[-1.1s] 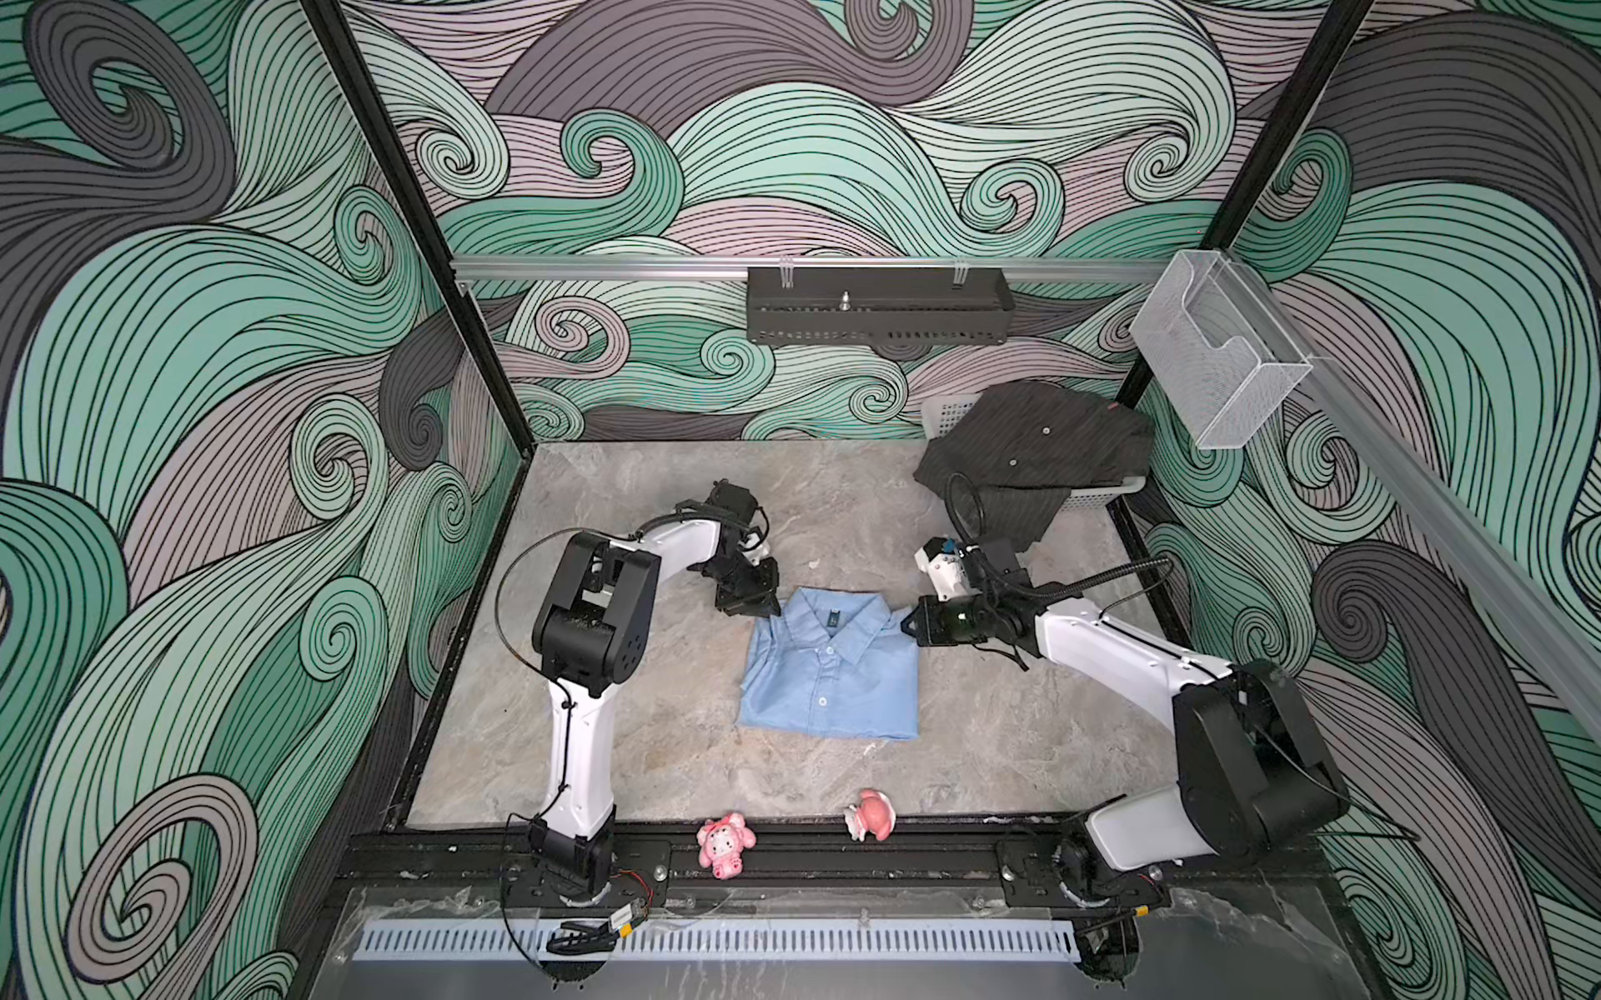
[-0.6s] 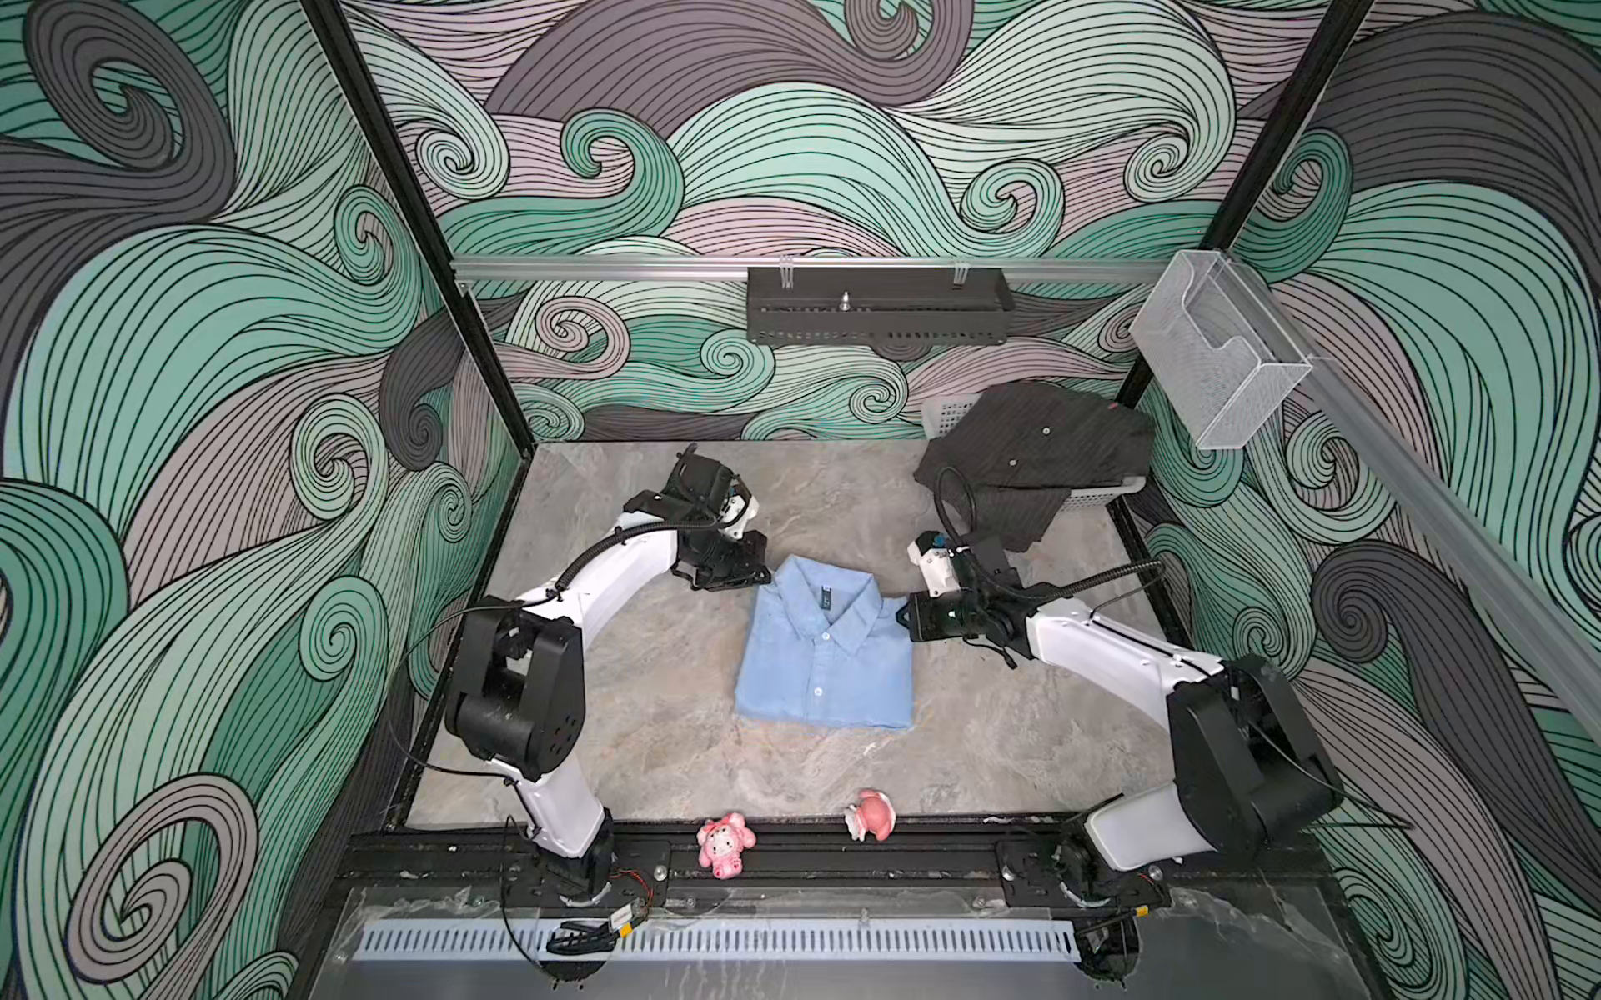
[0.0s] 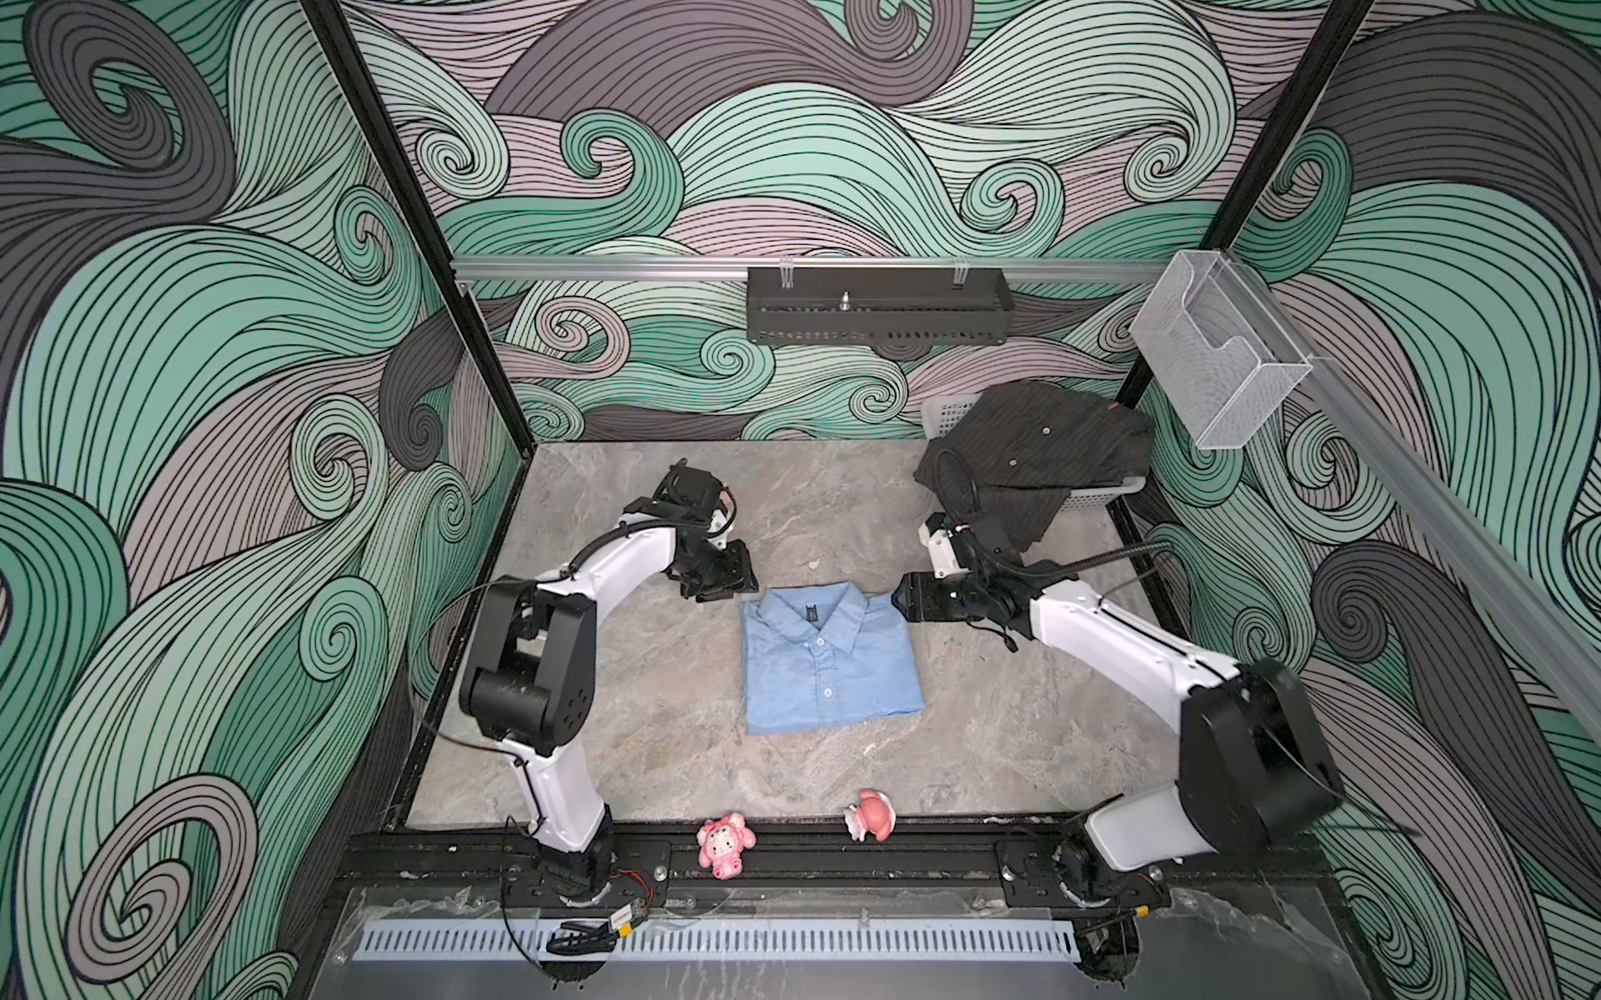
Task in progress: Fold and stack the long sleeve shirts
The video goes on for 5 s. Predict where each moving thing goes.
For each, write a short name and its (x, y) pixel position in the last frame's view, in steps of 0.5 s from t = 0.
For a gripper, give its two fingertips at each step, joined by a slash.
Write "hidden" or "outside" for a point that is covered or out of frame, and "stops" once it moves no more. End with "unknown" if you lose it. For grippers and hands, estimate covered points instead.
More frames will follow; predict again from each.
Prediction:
light blue folded shirt: (828, 657) (814, 654) (785, 645) (780, 647) (758, 640) (663, 611) (627, 551) (613, 495) stops
left gripper: (756, 587)/(743, 597) (775, 608)/(760, 621) (763, 640)/(743, 655) (796, 612)/(785, 630) (788, 652)/(756, 655) (693, 611)/(665, 616) (657, 551)/(637, 556) (644, 497)/(627, 504) (631, 483)/(614, 489) (626, 515)/(622, 537) (625, 564)/(635, 587)
right gripper: (893, 595)/(901, 615) (875, 623)/(880, 640) (843, 645)/(836, 660) (850, 592)/(878, 630) (886, 627)/(913, 667) (886, 625)/(913, 665) (885, 617)/(912, 656) (876, 604)/(904, 639) (890, 586)/(915, 621) (956, 576)/(962, 613) (993, 582)/(989, 627)

